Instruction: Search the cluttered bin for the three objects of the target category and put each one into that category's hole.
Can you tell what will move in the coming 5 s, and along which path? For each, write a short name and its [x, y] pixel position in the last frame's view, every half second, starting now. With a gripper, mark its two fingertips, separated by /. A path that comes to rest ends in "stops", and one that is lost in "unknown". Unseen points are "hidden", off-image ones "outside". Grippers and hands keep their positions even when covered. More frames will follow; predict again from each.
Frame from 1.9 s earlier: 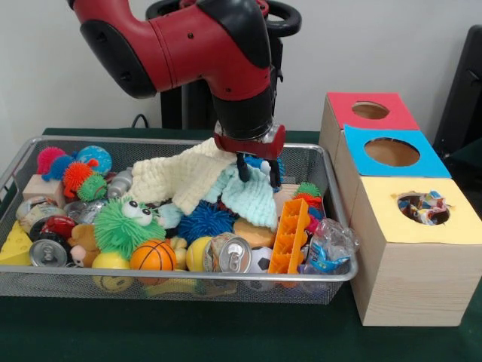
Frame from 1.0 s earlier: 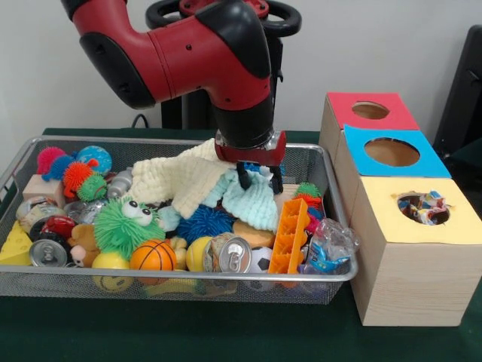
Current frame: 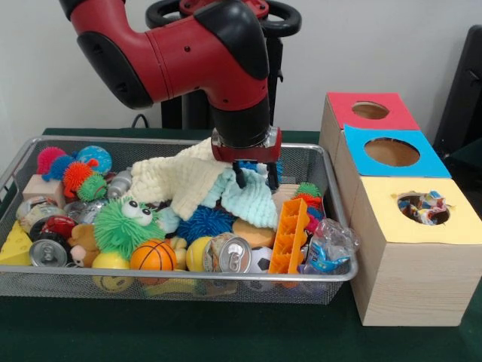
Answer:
mint cloth: [228, 198] [228, 195] [228, 194] [224, 195] [202, 199] [165, 197] [131, 183] [118, 202] [117, 226] stops
cream cloth: [182, 175] [181, 175] [180, 176] [179, 176] [173, 178] [170, 182] [157, 171] [151, 158] [156, 151] [156, 152] [159, 157]
gripper: [269, 186]/[244, 186] [258, 179]/[236, 178] [243, 175]/[243, 175] [238, 174]/[238, 174] [176, 183]/[176, 183] [148, 169]/[148, 169] [92, 142]/[92, 142] [67, 134]/[49, 120] [69, 144]/[42, 124] [97, 169]/[76, 153] [163, 160]/[141, 150]

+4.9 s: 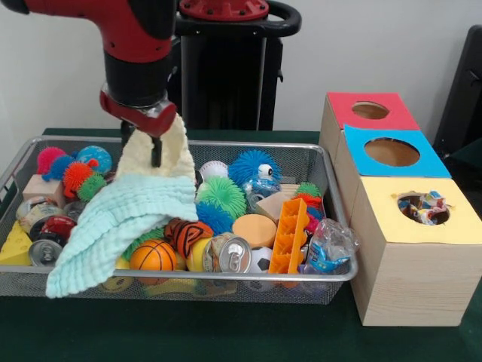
mint cloth: [117, 226] [118, 224] [124, 222] [127, 222] [128, 222] [128, 222] [128, 222] [128, 222] [128, 222] [127, 223] [109, 229]
cream cloth: [157, 155] [167, 165] [185, 167] [185, 170] [185, 173] [185, 173] [185, 173] [184, 173] [181, 173] [174, 172] [152, 167]
blue puffer ball with eyes: [255, 171] [255, 171] [255, 171] [255, 171] [256, 172] [258, 175] [261, 177] [257, 182] [249, 187] [233, 186] [182, 183]
gripper: [154, 161]/[132, 151] [202, 156]/[179, 150] [226, 156]/[202, 151] [250, 161]/[227, 157] [273, 164]/[250, 163] [283, 168]/[261, 167] [273, 174]/[273, 174] [270, 176]/[270, 176] [243, 185]/[243, 185] [214, 180]/[214, 180] [155, 168]/[155, 168]

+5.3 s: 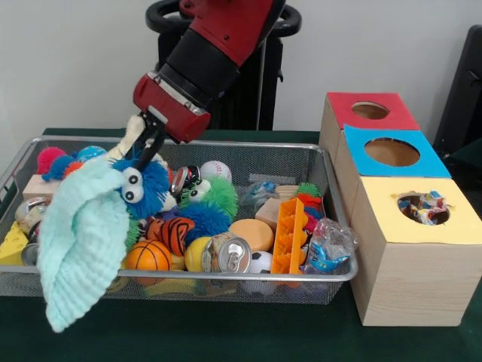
mint cloth: [83, 238] [64, 234] [61, 234] [56, 238] [55, 242] stops
cream cloth: [139, 160] [147, 179] [145, 179] [143, 180] [143, 180] [143, 180] [142, 181] [140, 184] [140, 184] [142, 183] [144, 182]
blue puffer ball with eyes: [141, 189] [110, 177] [100, 174] [81, 174] [74, 182] [73, 183] [74, 184] [77, 186] [81, 189] stops
green puffer ball with eyes: [109, 229] [108, 229] [109, 228] [115, 228] [116, 226] [116, 226] [121, 225] [141, 223] [168, 223] [174, 220] [176, 218]
long orange plastic block: [289, 238] [289, 238] [289, 238] [289, 238] [289, 238] [289, 238] [289, 238] [293, 237] [300, 236] stops
gripper: [127, 160]/[127, 160] [106, 151]/[106, 151] [98, 149]/[98, 149] [85, 149]/[79, 143] [85, 155]/[68, 136] [91, 163]/[74, 144] [126, 229]/[111, 215] [170, 235]/[150, 225] [195, 232]/[174, 223] [209, 229]/[189, 221] [216, 225]/[195, 217]

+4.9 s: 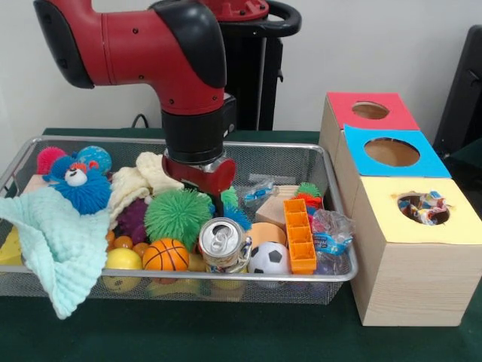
gripper: [215, 227]/[194, 219] [223, 212]/[201, 204] [259, 190]/[236, 185] [288, 188]/[265, 184] [310, 189]/[287, 186] [319, 190]/[296, 188] [321, 193]/[297, 191] [320, 198]/[296, 197] [316, 207]/[291, 206] [320, 211]/[296, 210] [320, 211]/[296, 210]

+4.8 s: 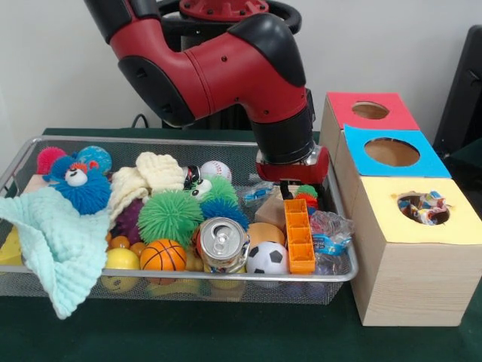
multicolored spiky caterpillar toy: [307, 209] [307, 209] [307, 209] [308, 210] [307, 212] [298, 212] [283, 211] [277, 210] [272, 207] [246, 213] [209, 210]
beige and silver drink can: [224, 246] [224, 246] [224, 246] [223, 246] [222, 246] [222, 246] [222, 246] [222, 246] [221, 246] [204, 247] hidden
long orange plastic block: [300, 236] [300, 236] [300, 236] [299, 237] [298, 238] [298, 238] [298, 238] [298, 238] [297, 237] [291, 232] [286, 230]
gripper: [320, 211]/[296, 210] [320, 212]/[295, 211] [320, 212]/[295, 211] [307, 218]/[307, 218] [307, 222]/[307, 222] [290, 218]/[290, 218] [267, 215]/[267, 215] [242, 213]/[242, 213] [221, 214]/[221, 214] [213, 208]/[213, 208] [181, 202]/[181, 202]

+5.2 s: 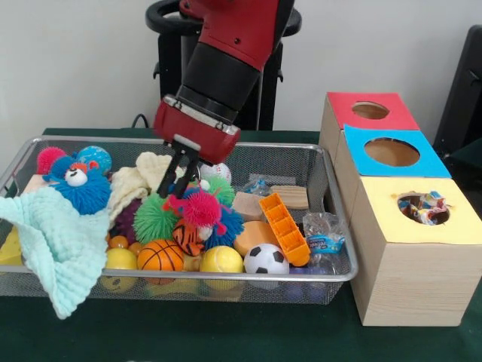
multicolored spiky caterpillar toy: [196, 205] [153, 204] [135, 191] [123, 182] [114, 177] [115, 177] [116, 177] [112, 170] [105, 166] [111, 172] [132, 181]
gripper: [162, 195]/[162, 195] [138, 178]/[138, 178] [120, 163]/[120, 163] [107, 149]/[107, 149] [99, 144]/[99, 144] [98, 144]/[98, 144] [100, 146]/[100, 146] [97, 132]/[97, 132] [87, 129]/[87, 129] [95, 140]/[95, 140] [123, 154]/[123, 154]

